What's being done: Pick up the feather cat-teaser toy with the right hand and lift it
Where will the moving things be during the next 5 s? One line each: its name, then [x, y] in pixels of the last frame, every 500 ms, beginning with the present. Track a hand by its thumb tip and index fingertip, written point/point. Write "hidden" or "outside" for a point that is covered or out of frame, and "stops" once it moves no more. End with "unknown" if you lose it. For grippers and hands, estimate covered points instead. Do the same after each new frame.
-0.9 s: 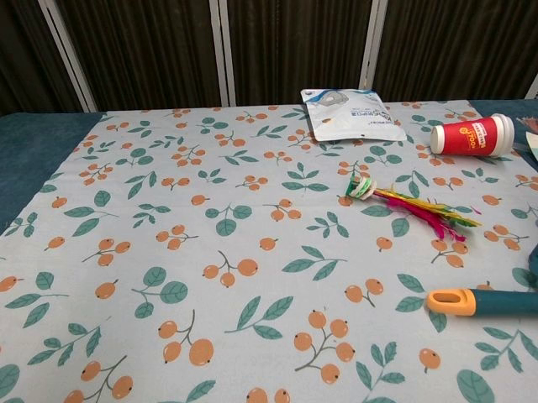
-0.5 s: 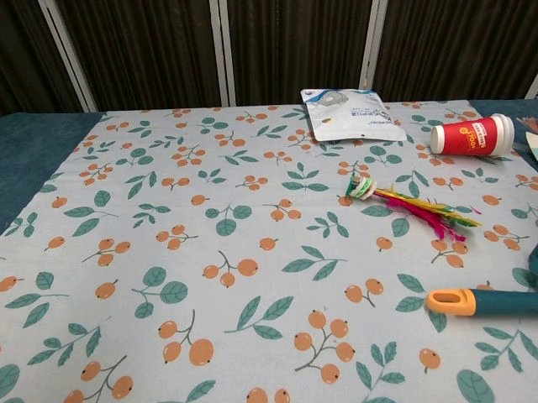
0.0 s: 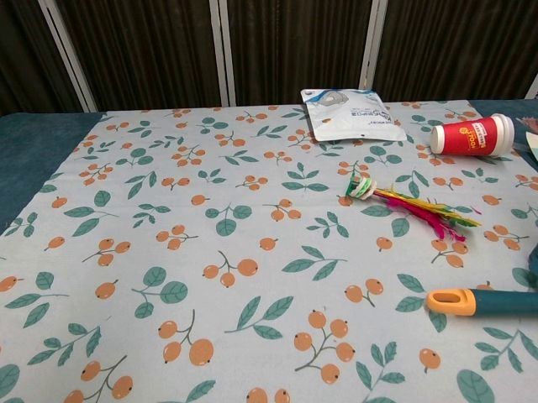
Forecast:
colorful feather toy: [409, 205] [409, 205] [409, 205] [409, 205] [409, 205] [409, 205] [409, 205] [409, 205] [411, 199] [424, 171] [452, 153]
right robot hand: outside [467, 213]/[454, 182] [451, 216]/[439, 186] [445, 219]/[439, 193] [444, 218]/[445, 201] [445, 218]/[448, 207] [448, 219]/[452, 210] [450, 220]/[453, 211] [446, 203]/[448, 194] [453, 152]/[455, 144] [465, 114]/[464, 107]

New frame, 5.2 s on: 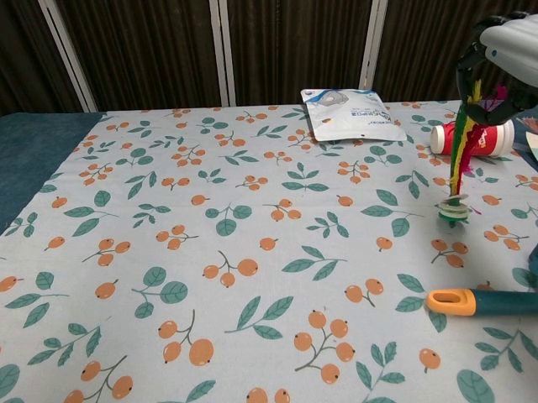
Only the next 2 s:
colorful feather toy: [463, 151] [452, 147] [458, 149] [479, 163] [477, 157]
right robot hand: [467, 107]/[467, 101] [474, 109]/[473, 101] [479, 115]/[475, 104] [488, 127]/[460, 86] [520, 120]/[484, 51]

